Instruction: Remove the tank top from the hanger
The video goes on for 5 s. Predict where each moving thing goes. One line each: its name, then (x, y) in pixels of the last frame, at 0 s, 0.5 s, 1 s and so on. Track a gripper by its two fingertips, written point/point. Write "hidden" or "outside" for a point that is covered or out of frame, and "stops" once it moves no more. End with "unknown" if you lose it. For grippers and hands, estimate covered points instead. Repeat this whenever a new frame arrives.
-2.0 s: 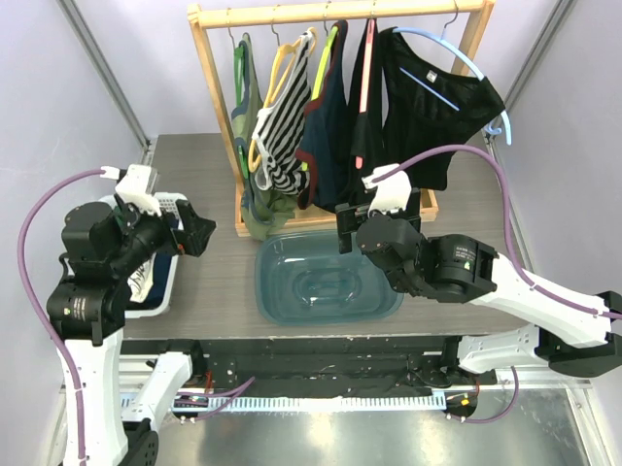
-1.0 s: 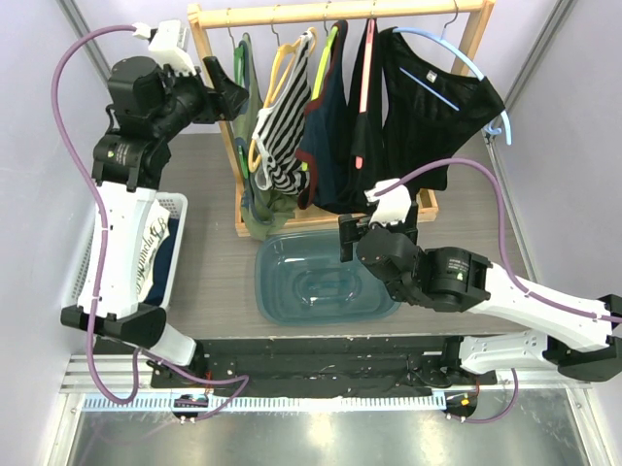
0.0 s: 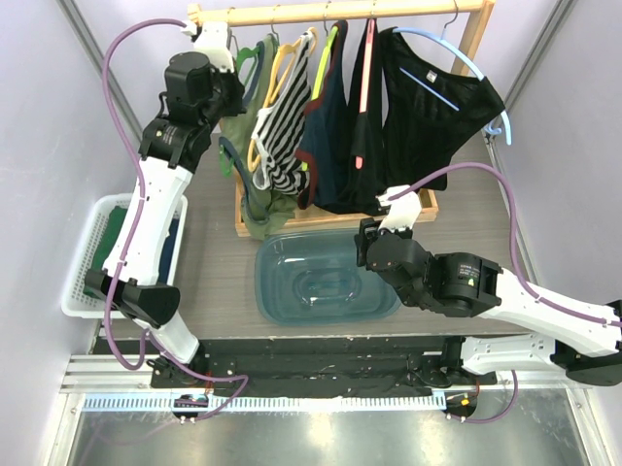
olive green tank top: (255, 153) (248, 140) (230, 160) (198, 159) (211, 154) (256, 178) (276, 146) (281, 141) (291, 190) (299, 202) (296, 190)
green hanger: (238, 95) (224, 86) (199, 124) (129, 124) (117, 109) (121, 96) (163, 57) (211, 85) (244, 124) (249, 120) (247, 108)
robot's left gripper: (239, 87)/(241, 87) (223, 73)/(225, 73) (198, 119)/(200, 120) (123, 135)/(125, 136) (107, 127)/(110, 129) (109, 116)/(111, 119) (168, 52)/(170, 54) (204, 104)/(205, 106) (192, 149)/(193, 152) (213, 145)/(214, 147) (218, 99)/(219, 101)
robot's right gripper: (358, 236)/(376, 233) (360, 244)/(370, 242) (365, 243)/(374, 241) (363, 246)/(372, 244) (362, 250)/(372, 248) (366, 249)/(374, 247) (375, 248)/(381, 247) stops

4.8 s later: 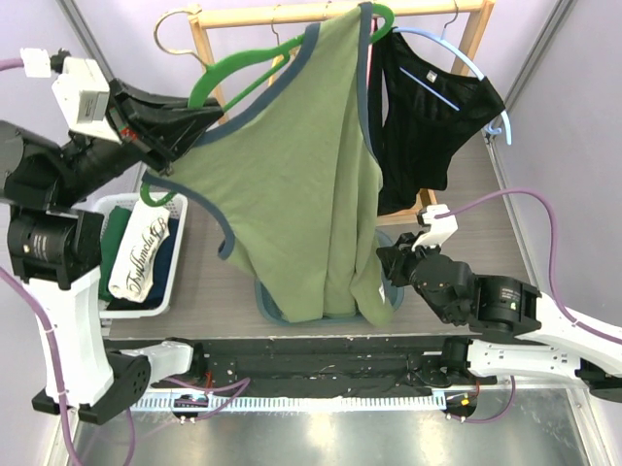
olive green tank top: (298, 178) (289, 220) (287, 244) (288, 251) (288, 252) (288, 252) (288, 253) (289, 255) (302, 254) (312, 253) (307, 257)
green hanger: (245, 85) (252, 161) (258, 200) (260, 210) (259, 215) (259, 215) (259, 217) (258, 221) (260, 220) (266, 213) (283, 187)
robot's left gripper: (217, 103)/(218, 105) (228, 158)/(229, 160) (246, 203)/(246, 205) (247, 209)/(248, 210) (247, 215)/(248, 216) (247, 215)/(248, 216) (247, 217)/(247, 219) (247, 219)/(247, 221) (246, 218)/(247, 219) (244, 224)/(245, 225) (247, 212)/(248, 213)
robot's right gripper: (379, 249)/(384, 249) (374, 247)/(384, 245) (336, 229)/(363, 217) (346, 217)/(372, 206) (337, 202)/(353, 195) (339, 198)/(355, 192) (341, 192)/(371, 181) (342, 189)/(344, 189) (383, 191)/(383, 191) (412, 178)/(412, 178) (395, 197)/(405, 198)

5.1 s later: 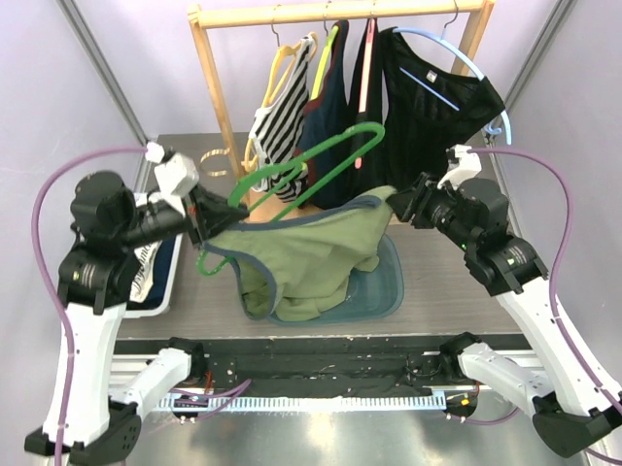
olive green tank top: (306, 257) (301, 277) (300, 282) (300, 282) (300, 282) (304, 275) (313, 270) stops
green hanger: (285, 184) (325, 210) (324, 239) (324, 245) (332, 255) (363, 243) (391, 246) (390, 243) (387, 241) (385, 240) (394, 249)
robot's left gripper: (249, 207)/(249, 209) (296, 216)/(296, 218) (301, 239)/(301, 240) (304, 244)/(304, 246) (310, 251)/(310, 253) (316, 155)/(329, 205) (307, 186)/(318, 216) (300, 170)/(316, 206) (304, 191)/(315, 215) (314, 214)/(314, 215) (315, 193)/(315, 193)
robot's right gripper: (391, 198)/(405, 199) (397, 196)/(421, 178) (362, 233)/(373, 210) (351, 252)/(358, 230) (346, 246)/(349, 237) (374, 228)/(375, 228) (398, 229)/(399, 228) (397, 224)/(398, 224) (392, 223)/(393, 222) (390, 223)/(391, 222) (399, 229)/(399, 228)

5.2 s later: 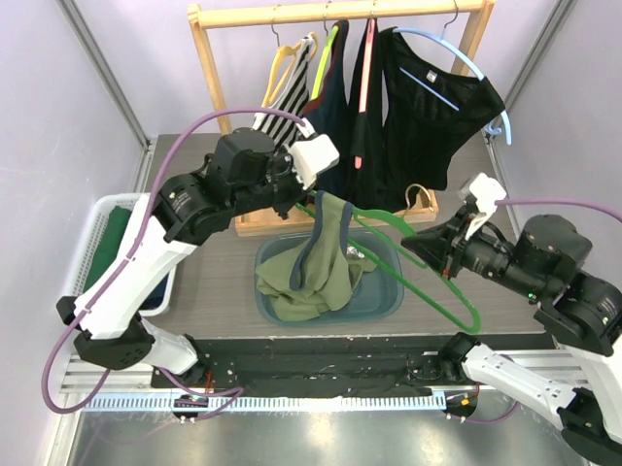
olive green tank top: (316, 269) (316, 270) (317, 271) (316, 266) (314, 263) (319, 278) (325, 282) stops
green hanger: (397, 251) (396, 249) (396, 249) (404, 251) (429, 258) (448, 259) (403, 263) (366, 267) (364, 263) (340, 240) (254, 185)
robot's left gripper: (310, 187)/(311, 187) (314, 210)/(328, 239) (335, 222)/(336, 223) (326, 196)/(326, 196) (305, 172)/(306, 172) (337, 198)/(349, 239) (290, 215)/(290, 269) (319, 231)/(313, 277) (313, 253)/(312, 255) (302, 239)/(303, 242) (201, 211)/(203, 214)
robot's right gripper: (404, 236)/(404, 235) (403, 235)/(404, 235) (402, 234)/(402, 233) (408, 234)/(408, 234) (449, 258)/(450, 257) (470, 254)/(471, 254) (403, 252)/(404, 251) (374, 251)/(374, 251) (384, 254)/(384, 253) (384, 235)/(393, 220) (406, 207)/(433, 184)

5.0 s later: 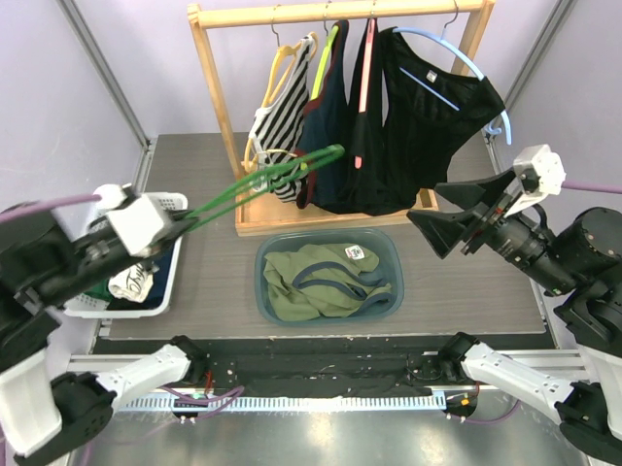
green hanger: (251, 183) (168, 138) (203, 117) (228, 99) (235, 86) (233, 96) (232, 95) (234, 91) stops
robot's left gripper: (201, 211)/(202, 214) (135, 190)/(138, 191) (187, 140)/(190, 141) (215, 110)/(217, 110) (224, 102)/(227, 102) (219, 110)/(221, 110) (217, 115)/(227, 115) (186, 88)/(216, 91) (273, 92)/(296, 104) (273, 91)/(292, 100) (281, 114)/(282, 114)
robot's right gripper: (407, 207)/(433, 184) (420, 202)/(444, 184) (414, 207)/(437, 192) (407, 208)/(428, 195) (404, 211)/(424, 199) (403, 211)/(422, 200) (408, 212)/(427, 200) (405, 210)/(426, 199) (404, 209)/(424, 201) stops

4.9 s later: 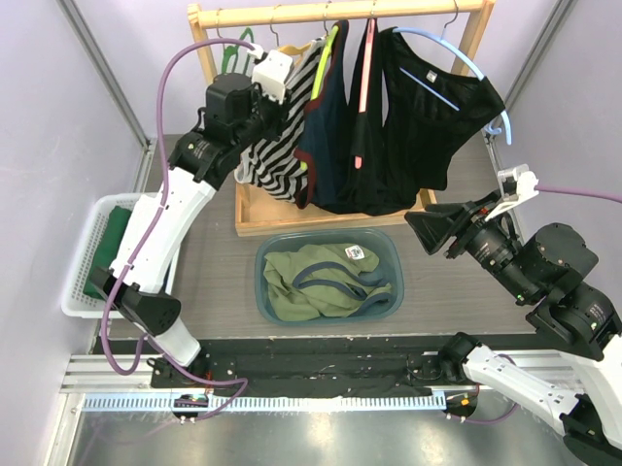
green hanger: (230, 92) (238, 84) (241, 78) stops
yellow-orange hanger: (273, 88) (273, 90) (273, 90) (273, 90) (272, 89) (272, 88) (272, 87) (273, 89) (275, 91) (277, 93) (270, 104)
robot's left gripper: (277, 108)/(287, 113) (271, 101)/(290, 111) (265, 92)/(285, 102) (267, 104)/(283, 112) (264, 92)/(288, 106) (264, 92)/(287, 104) (261, 98)/(283, 108) (256, 89)/(280, 100) (254, 94)/(277, 105) (269, 108)/(271, 109) (264, 96)/(266, 97)
robot's right gripper: (406, 211)/(425, 204) (403, 214)/(422, 206) (402, 216)/(421, 208) (405, 216)/(423, 209) (403, 218)/(423, 210) (403, 218)/(423, 210) (403, 218)/(423, 210) (403, 218)/(423, 210) (408, 221)/(429, 212) stops

